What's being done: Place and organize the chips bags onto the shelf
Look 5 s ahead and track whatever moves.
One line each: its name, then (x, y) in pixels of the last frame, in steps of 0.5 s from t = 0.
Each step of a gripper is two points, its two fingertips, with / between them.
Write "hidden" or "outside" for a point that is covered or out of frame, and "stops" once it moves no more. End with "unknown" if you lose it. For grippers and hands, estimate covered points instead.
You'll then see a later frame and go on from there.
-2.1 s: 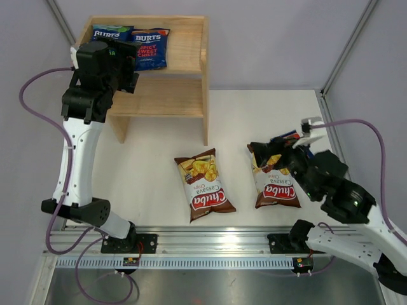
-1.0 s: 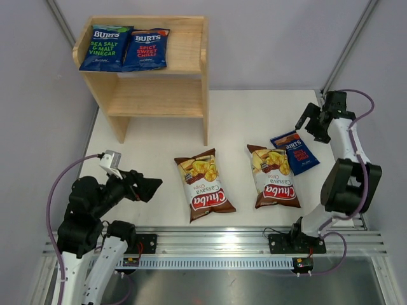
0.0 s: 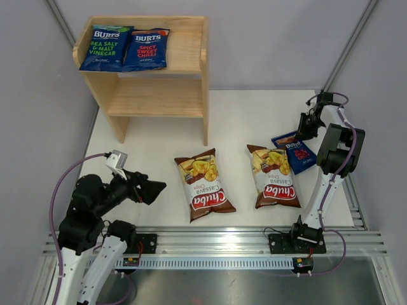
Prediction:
blue Burts spicy sweet chilli bag: (294, 152) (297, 141) (299, 113) (287, 99) (282, 108) (269, 116) (257, 122) (244, 139) (230, 175) (226, 186) (229, 198)
robot's left gripper: (148, 176)/(165, 183) (148, 175)/(166, 181) (162, 168)/(176, 170) (210, 158)/(218, 166) (243, 133)/(247, 142) (258, 127)/(260, 133) (250, 139)/(250, 140) (232, 149)/(232, 151) (213, 187)/(212, 190) (212, 197)/(211, 200) (211, 209)/(209, 212)
robot's right gripper: (295, 140)/(298, 141) (299, 131)/(299, 131) (315, 90)/(315, 90) (306, 89)/(306, 89) (304, 100)/(304, 100) (283, 105)/(283, 105) (278, 109)/(278, 109) (272, 99)/(273, 108) (253, 160)/(255, 146) (235, 185)/(239, 167) (246, 190)/(250, 169)

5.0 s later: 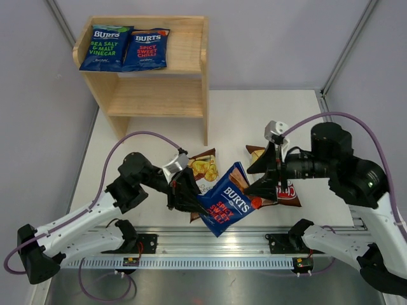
blue Burts spicy sweet chilli bag: (229, 200) (234, 200) (234, 193) (230, 187) (223, 181) (217, 175) (211, 170) (183, 136) (156, 82) (161, 54) (170, 54)
robot's left gripper: (211, 209)/(210, 212) (214, 209)/(212, 211) (213, 180)/(208, 207) (213, 184)/(208, 207) (208, 186)/(206, 195) (207, 192)/(206, 196) (203, 193)/(203, 193) (187, 167)/(187, 167) (154, 97)/(154, 97) (166, 73)/(167, 73) (172, 67)/(172, 67)
robot's right gripper: (244, 190)/(247, 170) (241, 190)/(241, 189) (246, 188)/(246, 188) (242, 176)/(242, 176) (234, 171)/(234, 171) (230, 165)/(230, 165) (227, 166)/(228, 157) (262, 131)/(286, 118) (275, 125)/(302, 120) (281, 129)/(306, 124) (280, 131)/(304, 126)

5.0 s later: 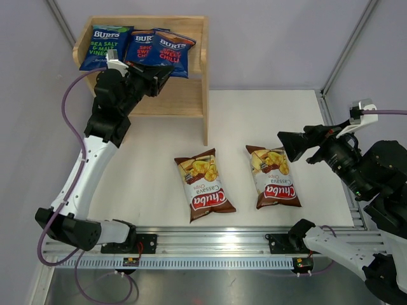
blue Burts spicy sweet chilli bag: (170, 54) (177, 51) (180, 48) stops
brown Chuba cassava chips bag: (204, 185) (204, 185) (204, 185) (204, 185) (204, 185) (204, 185) (204, 185) (204, 185) (205, 185) (209, 182) (213, 179)
robot's left gripper: (172, 67)/(172, 67) (181, 62)/(181, 62) (185, 59)/(186, 58) (186, 63)/(190, 51) (177, 79)/(186, 56) (138, 109)/(151, 97) (158, 178)/(174, 174) (167, 198)/(180, 197) (166, 203)/(177, 207) stops
robot's right gripper: (280, 131)/(304, 126) (276, 134)/(301, 128) (277, 137)/(301, 130) (279, 139)/(304, 132) (277, 140)/(301, 132) (253, 150)/(275, 141) (228, 177)/(245, 172) (213, 150)/(228, 152) (204, 154)/(217, 155) (205, 159)/(207, 159) (212, 158)/(213, 158)

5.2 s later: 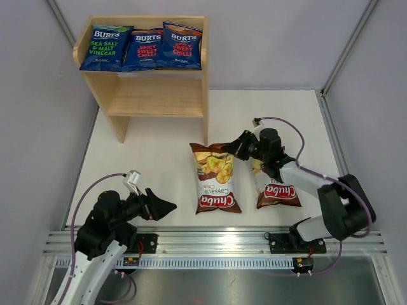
brown Chuba cassava chips bag: (216, 178) (226, 145) (233, 114) (206, 110) (194, 111) (194, 109) (194, 115) (189, 122) (190, 131) (187, 144) (175, 149)
robot's left gripper: (164, 202)/(176, 205) (175, 191)/(183, 194) (200, 176)/(201, 188) (208, 151)/(212, 161) (201, 139)/(206, 154) (185, 136)/(189, 156) (179, 137)/(181, 155) (167, 144)/(168, 151) (166, 150)/(166, 152) (164, 162)/(163, 164) (158, 165)/(158, 164)
robot's right gripper: (223, 148)/(223, 148) (253, 117)/(253, 117) (254, 84)/(254, 84) (223, 76)/(223, 76) (212, 77)/(212, 78) (224, 80)/(224, 80) (232, 93)/(231, 93) (232, 109)/(232, 109) (236, 111)/(235, 114) (266, 117)/(267, 124) (290, 136)/(294, 142)

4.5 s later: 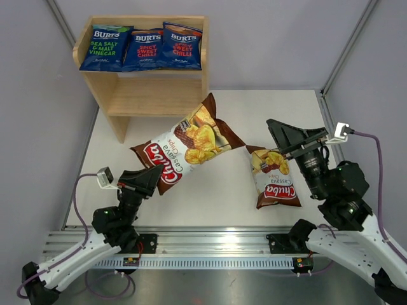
brown Chuba cassava chips bag: (187, 145) (174, 149) (160, 147) (148, 134) (135, 116) (135, 104) (133, 96) (129, 94) stops
robot's left gripper: (162, 162)/(162, 163) (157, 165)/(158, 164) (143, 160)/(143, 159) (135, 149)/(136, 148) (125, 127)/(125, 125) (124, 115)/(124, 113) (126, 109)/(126, 107) (123, 108)/(123, 106) (123, 106)/(123, 104) (125, 108)/(124, 101) (124, 117)/(123, 100)
robot's right gripper: (269, 119)/(270, 125) (289, 136)/(294, 143) (287, 136)/(293, 144) (282, 135)/(288, 143) (284, 138)/(290, 145) (285, 144)/(291, 149) (279, 147)/(285, 151) (278, 151)/(285, 155) (270, 151)/(279, 156) (258, 154)/(270, 158) (250, 158)/(265, 161)

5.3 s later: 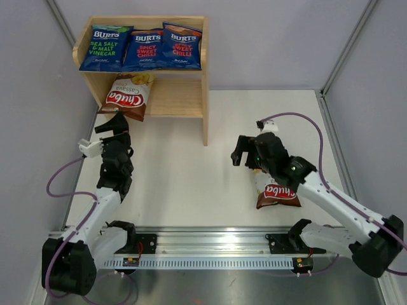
brown Chuba cassava chips bag: (273, 177) (273, 177) (273, 177) (274, 177) (274, 174) (271, 157) (269, 141) (271, 136) (269, 136) (267, 138) (265, 143)
robot's left gripper: (121, 130)/(119, 112) (129, 151)/(138, 137) (164, 173)/(179, 173) (163, 176)/(177, 180) (163, 179)/(177, 182) (198, 180)/(212, 187) (228, 164)/(237, 176) (255, 161)/(263, 176) (254, 161)/(265, 176) (256, 160)/(265, 175) (256, 168)/(257, 170)
robot's right gripper: (234, 155)/(255, 157) (280, 128)/(295, 140) (277, 140)/(287, 153) (273, 151)/(277, 157) (274, 149)/(274, 149) (279, 127)/(279, 127) (279, 113)/(279, 113) (283, 108)/(283, 108) (284, 108)/(284, 108) (283, 111)/(283, 111) (282, 116)/(282, 116)

